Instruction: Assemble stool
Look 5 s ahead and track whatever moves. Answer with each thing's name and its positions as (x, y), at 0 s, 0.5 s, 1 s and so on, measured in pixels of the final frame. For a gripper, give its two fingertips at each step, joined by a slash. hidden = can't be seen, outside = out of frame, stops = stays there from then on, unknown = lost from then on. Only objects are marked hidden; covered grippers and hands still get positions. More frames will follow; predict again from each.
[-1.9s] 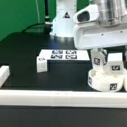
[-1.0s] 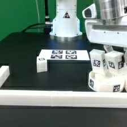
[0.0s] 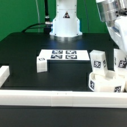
white tagged stool leg: (121, 63) (120, 64) (117, 64) stops
gripper: (126, 59)/outside outside outside outside (126, 52)/outside (123, 50)/outside (122, 49)/outside (121, 52)/outside (121, 54)/outside (120, 57)/outside (118, 61)/(122, 53)

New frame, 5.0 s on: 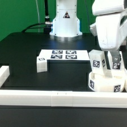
white tagged stool leg: (98, 64) (98, 64) (98, 64) (100, 64) (101, 63) (104, 63) (107, 63) (111, 63) (112, 63) (111, 63) (110, 63)
white tagged stool leg: (116, 65) (116, 65) (115, 65) (117, 66) (117, 66) (117, 66) (115, 67) (114, 67) (116, 68) (117, 68) (118, 69)
gripper: (118, 61)/(122, 53) (114, 65)/(120, 56) (115, 63)/(118, 58) (113, 63)/(121, 59) (112, 63)/(123, 60) (110, 62)/(123, 60) (110, 62)/(123, 62) (108, 62)/(120, 63) (114, 63)/(119, 65) (117, 62)/(119, 66) (117, 60)/(120, 67)

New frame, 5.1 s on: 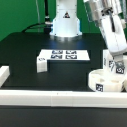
gripper: (117, 60)/(120, 66) (117, 55)/(123, 59) (114, 53)/outside (112, 53)/outside (110, 54)/outside (110, 56)/outside (119, 60)/outside (120, 62)/(120, 55) (125, 62)/(121, 55) (122, 62)/(120, 55) (124, 61)/(126, 53)

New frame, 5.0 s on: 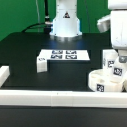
white round stool seat: (107, 81) (107, 81) (107, 81) (107, 81) (107, 82) (108, 84) (108, 84) (109, 85) (109, 85) (109, 86) (108, 84)
white tagged stool leg: (110, 63) (110, 63) (110, 63) (110, 63) (109, 64) (103, 65) (102, 65) (100, 66) (100, 66) (100, 67) (102, 66)
white tagged stool leg: (119, 70) (119, 70) (119, 70) (119, 70) (120, 70) (121, 71) (121, 71) (122, 71) (120, 71) (119, 71) (118, 71)
gripper: (124, 61)/(126, 53) (121, 63)/(124, 54) (115, 68)/(120, 59) (116, 66)/(119, 62) (115, 66)/(120, 62) (117, 65)/(126, 62) (116, 65)/outside (116, 64)/outside (116, 64)/outside (118, 63)/outside (123, 62)/outside

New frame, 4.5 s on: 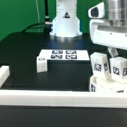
white round stool seat: (109, 86) (108, 84) (107, 83) stops
white tagged stool leg: (100, 67) (102, 66) (103, 65) stops
white tagged stool leg: (119, 71) (118, 71) (117, 71) stops
gripper: (118, 63)/outside (123, 62)/outside (123, 61)/outside (120, 56)/outside (119, 52)/outside (114, 51)/outside (113, 53)/outside (116, 56)/outside (117, 58)/outside (121, 64)/(119, 55) (120, 68)/(114, 59)

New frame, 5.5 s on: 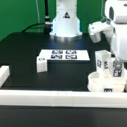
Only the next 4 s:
white tagged stool leg: (103, 64) (104, 64) (109, 64) (111, 63) (112, 63) (114, 64) (114, 65) (113, 65) (115, 65)
white tagged stool leg: (117, 72) (116, 72) (117, 72) (117, 72) (117, 73) (115, 73) (117, 74) (118, 74) (118, 74)
gripper: (117, 67)/(115, 62) (115, 67)/(117, 62) (112, 66)/(121, 63) (111, 66)/(123, 63) (110, 65)/(124, 64) (111, 65)/(124, 66) (114, 64)/(126, 67) (121, 64)/outside (121, 64)/(124, 69)

